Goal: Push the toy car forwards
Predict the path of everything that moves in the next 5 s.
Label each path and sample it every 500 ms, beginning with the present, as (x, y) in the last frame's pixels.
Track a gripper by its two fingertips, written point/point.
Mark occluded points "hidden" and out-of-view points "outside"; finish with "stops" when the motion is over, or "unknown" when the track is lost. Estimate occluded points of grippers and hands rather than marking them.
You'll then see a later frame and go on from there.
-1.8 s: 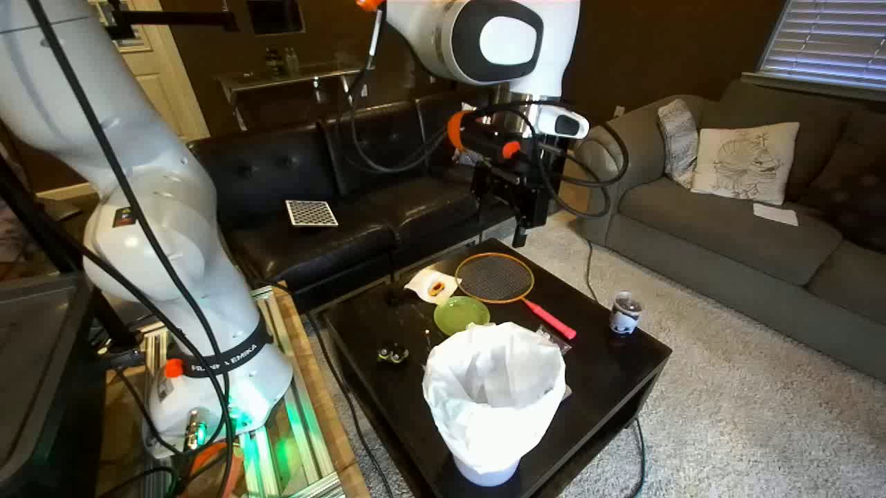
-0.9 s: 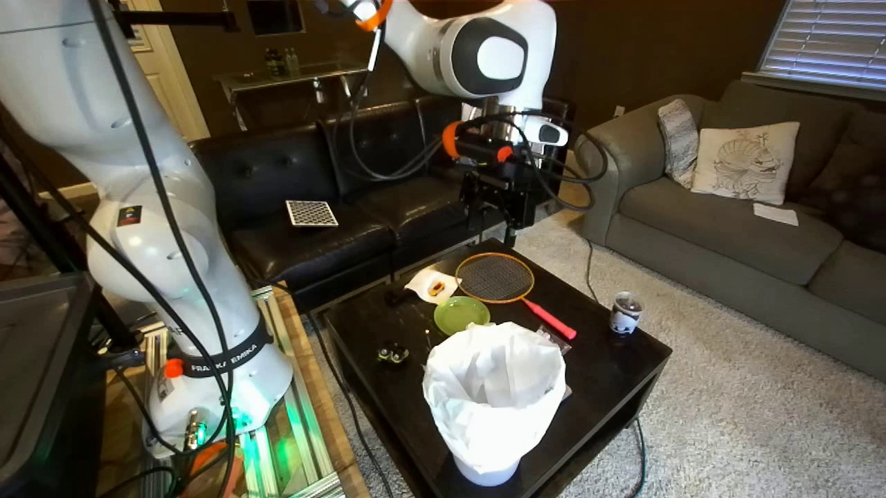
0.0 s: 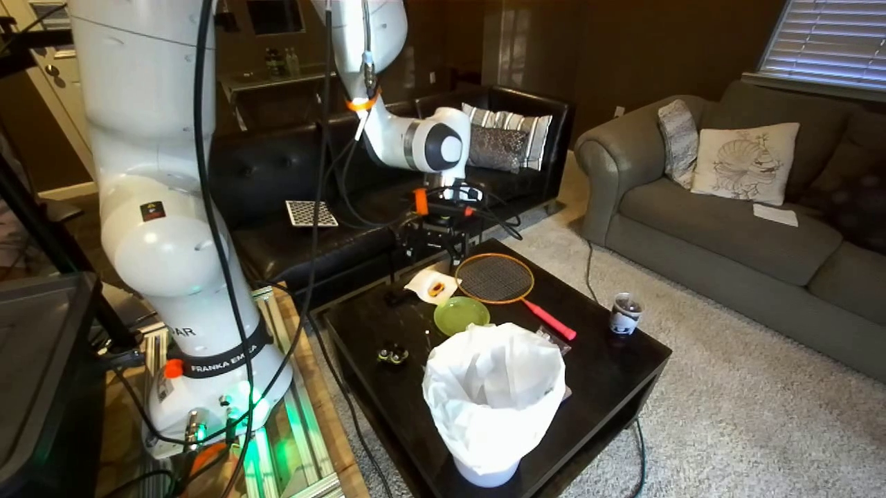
gripper: (453, 273)/(417, 266) (454, 272)/(418, 266) (421, 289)/(388, 282) (406, 308)/(377, 301) (408, 311)/(378, 304) (407, 325)/(379, 317) (403, 340)/(376, 331) (404, 353)/(376, 343) (406, 356)/(379, 347) stops

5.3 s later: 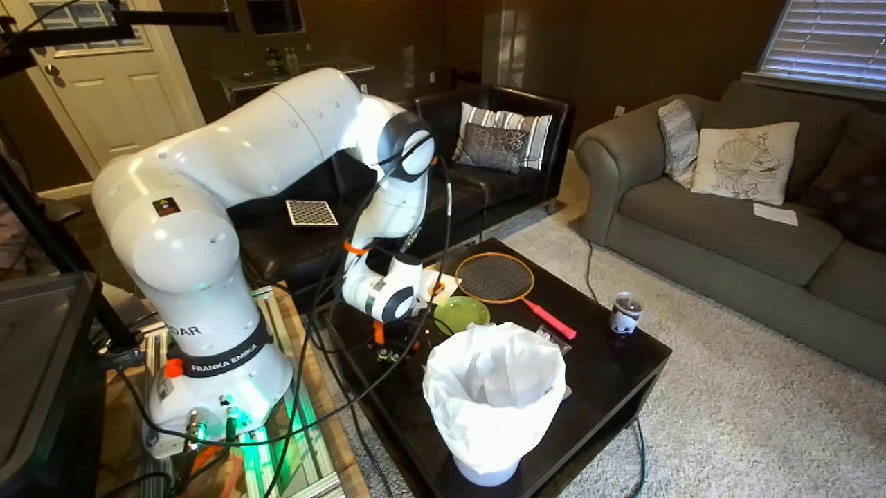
dark toy car: (393, 354) (393, 354) (396, 351) (399, 349) (402, 345) (404, 339) (407, 334) (410, 331) stops
gripper: (404, 362)/(376, 354) (406, 362)/(378, 353) (401, 362)/(382, 356) (393, 360)/(388, 358) (392, 356)/(392, 356) (395, 348)/(395, 348) (395, 335)/(395, 335) (401, 329)/(401, 329) (415, 314)/(402, 310) (427, 298)/(409, 284) (412, 296)/(399, 278)

